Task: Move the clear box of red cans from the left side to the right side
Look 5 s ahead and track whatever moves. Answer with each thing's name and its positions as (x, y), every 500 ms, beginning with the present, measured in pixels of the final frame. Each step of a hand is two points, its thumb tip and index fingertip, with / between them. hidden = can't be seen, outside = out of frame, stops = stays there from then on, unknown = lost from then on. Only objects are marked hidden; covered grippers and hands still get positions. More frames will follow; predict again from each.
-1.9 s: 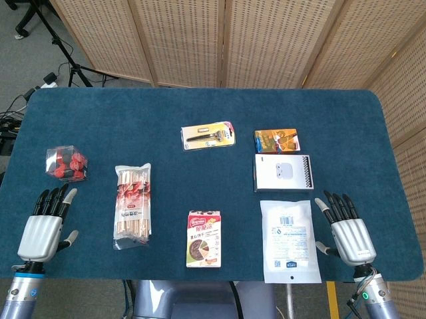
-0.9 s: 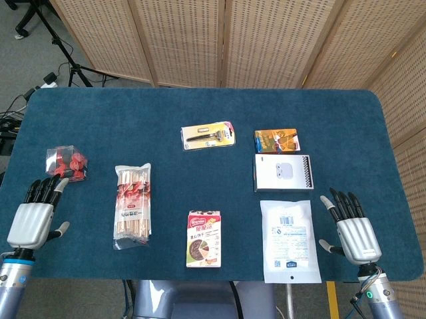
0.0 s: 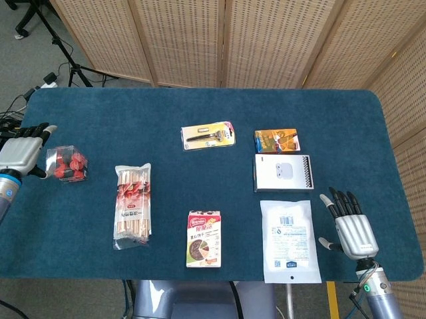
clear box of red cans: (67, 163) (67, 163) (67, 163) (68, 161) (69, 159) (90, 148) (140, 145) (170, 160) (184, 165) (187, 168) (187, 168)
left robot hand: (53, 171)/(56, 127) (53, 174)/(57, 133) (57, 179)/(60, 138) (66, 175)/(64, 141) (68, 173)/(66, 140) (87, 162)/(85, 129) (136, 161)/(141, 126) (166, 174)/(173, 139) (182, 178)/(190, 145) (188, 181)/(196, 146) (185, 167)/(192, 127)
right robot hand: (319, 238)/(320, 195) (320, 237)/(322, 193) (318, 238)/(319, 195) (318, 238)/(319, 195) (318, 238)/(319, 195) (319, 238)/(321, 194) (320, 237)/(323, 193) (323, 236)/(328, 191) stops

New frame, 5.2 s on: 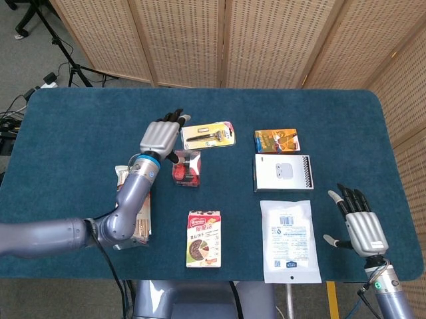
clear box of red cans: (187, 168) (187, 168) (187, 168) (187, 168) (187, 168) (187, 168) (187, 168) (187, 168) (189, 169) (191, 170) (197, 164)
left robot hand: (182, 159)/(190, 117) (127, 162)/(131, 116) (85, 211)/(82, 167) (81, 227)/(75, 184) (82, 227)/(76, 184) (82, 227)/(74, 183) (82, 227)/(75, 184) (84, 229)/(78, 186) stops
right robot hand: (324, 236)/(329, 191) (324, 234)/(329, 190) (317, 229)/(319, 184) (279, 216)/(271, 169) (230, 203)/(218, 158) (200, 188)/(192, 147) (198, 185)/(192, 147) (197, 185)/(192, 149) (198, 184)/(194, 151) (200, 182)/(196, 152) (206, 177)/(201, 146)

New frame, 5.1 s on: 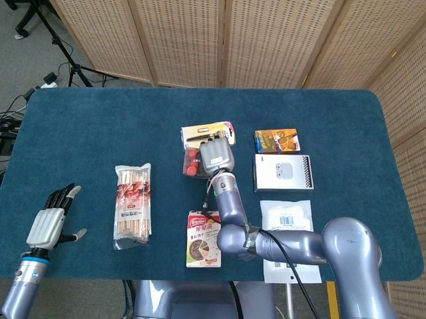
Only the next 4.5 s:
clear box of red cans: (198, 163) (229, 144) (269, 133) (301, 136) (325, 147) (336, 156) (335, 162) (331, 167) stops
left robot hand: (86, 230)/(81, 187) (88, 231)/(83, 188) (89, 232)/(85, 189) (91, 234)/(89, 191) (94, 236)/(92, 193) (96, 238)/(95, 194) (98, 239)/(97, 195) stops
right robot hand: (208, 176)/(202, 145) (239, 159)/(236, 125) (279, 151)/(280, 114) (309, 155)/(316, 117) (332, 167)/(342, 129) (342, 175)/(354, 138) (341, 180)/(353, 144) (336, 184)/(347, 150) (335, 183)/(345, 142) (351, 175)/(365, 131)

